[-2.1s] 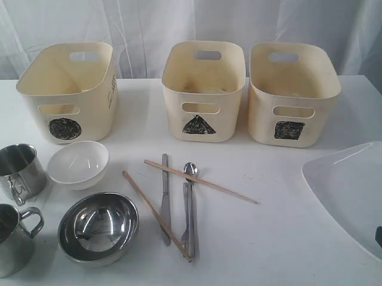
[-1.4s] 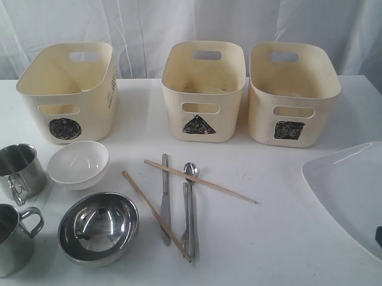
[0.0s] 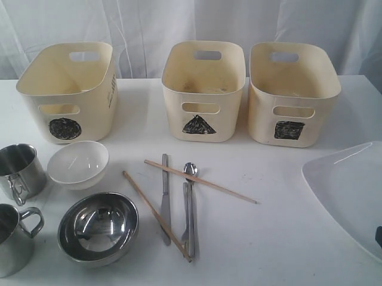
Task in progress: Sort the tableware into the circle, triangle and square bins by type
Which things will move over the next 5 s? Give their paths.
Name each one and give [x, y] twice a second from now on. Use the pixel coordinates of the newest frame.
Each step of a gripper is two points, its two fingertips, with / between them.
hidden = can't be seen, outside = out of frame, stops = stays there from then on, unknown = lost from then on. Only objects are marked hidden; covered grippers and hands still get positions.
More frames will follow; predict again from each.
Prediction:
steel mug with round handle: [13, 240] [13, 240] [13, 240] [13, 240] [13, 240] [13, 234] [6, 149] [77, 60] [78, 67] [80, 80] [80, 82]
robot's left gripper: outside outside [18, 157]/[21, 157] outside outside outside outside [53, 35]/[57, 36] [48, 47]/[74, 52] outside/[17, 84] outside

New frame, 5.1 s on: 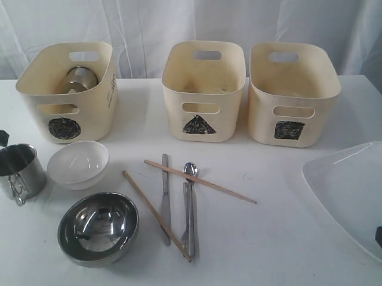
steel mug with round handle: [80, 82] [80, 82] [80, 82] [80, 82] [80, 82] [76, 88] [71, 95] [69, 97] stops
steel mug with wire handle: [21, 173] [19, 176] [17, 180] hidden [59, 38] [68, 56] [77, 75] [81, 82] stops
white bowl: [78, 165] [78, 165] [78, 165] [78, 165] [78, 165] [78, 165] [78, 165] [78, 165] [83, 164] [91, 162] [98, 161]
robot's left gripper: outside/[2, 150] outside/[3, 168] outside outside [43, 30]/[47, 28] [60, 28]/[73, 23] [17, 59]/[19, 58] [7, 147]/[22, 143] [37, 188]/[71, 172] [48, 150]/[79, 132] [71, 170]/[99, 149]

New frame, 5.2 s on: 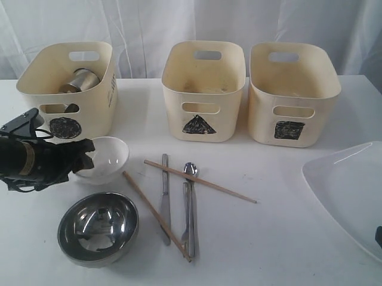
white bowl: [100, 160] [78, 118] [32, 50] [53, 43] [68, 60] [74, 80] [91, 87] [91, 87] [91, 87] hidden [91, 87]
steel bowl: [98, 229] [98, 229] [98, 229] [98, 229] [98, 229] [98, 229] [98, 229] [98, 229] [90, 203] [68, 82] [25, 10]
robot's left gripper: [79, 179]/[105, 160] [77, 153]/[81, 149] outside/[4, 35] outside [55, 53]/[61, 53] outside/[17, 26] [59, 180]/[81, 175] [71, 207]/[92, 201] [82, 224]/[89, 222] [23, 33]/[33, 32] outside

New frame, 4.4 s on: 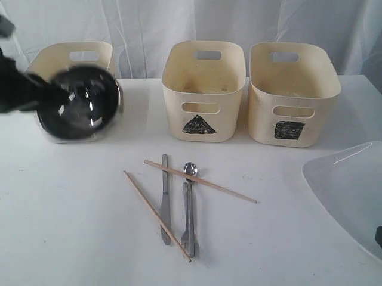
steel bowl: [80, 102] [21, 2] [42, 40] [60, 71] [61, 69] stops
robot's left gripper: [60, 88]/[68, 87] outside [52, 44]/[60, 46] [28, 22]/[60, 30] outside outside outside outside outside outside outside

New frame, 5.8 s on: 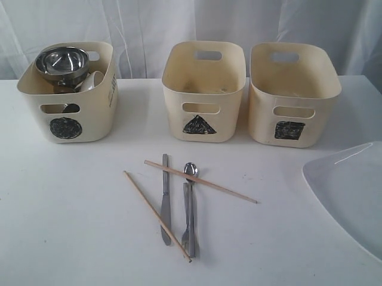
wooden chopstick: [201, 182] [201, 182] [201, 182] [201, 182] [203, 188] [195, 123] [186, 41] [198, 97] hidden hidden hidden
robot's right gripper: outside [264, 4]/[264, 4] [207, 121]/[207, 121] [201, 188]/[210, 168] [198, 198]/[208, 179] [183, 98]/[186, 95] [172, 13]/[176, 12] [192, 48]/[209, 47] [157, 146]/[157, 146] [142, 213]/[152, 203] [163, 240]/[181, 220]

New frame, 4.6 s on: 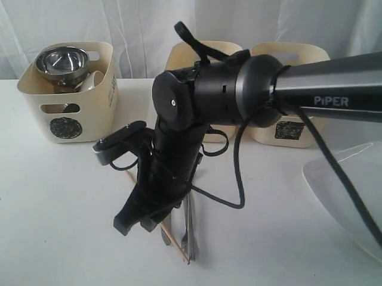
wooden chopstick: [158, 217] [159, 216] [155, 217] [168, 154] [184, 74] [195, 27] hidden hidden hidden hidden hidden
long steel spoon: [189, 207] [189, 207] [198, 201] stops
robot's right gripper: [145, 228]/[162, 211] [166, 242]/[183, 221] [175, 238]/[177, 235] [164, 143]/[167, 141] [202, 38]/[205, 38] [191, 64]/[203, 64] [223, 123]/[243, 119] [195, 190]/[213, 184] [194, 144]/[211, 141] [202, 146]/[220, 143] [188, 185]/[206, 178]

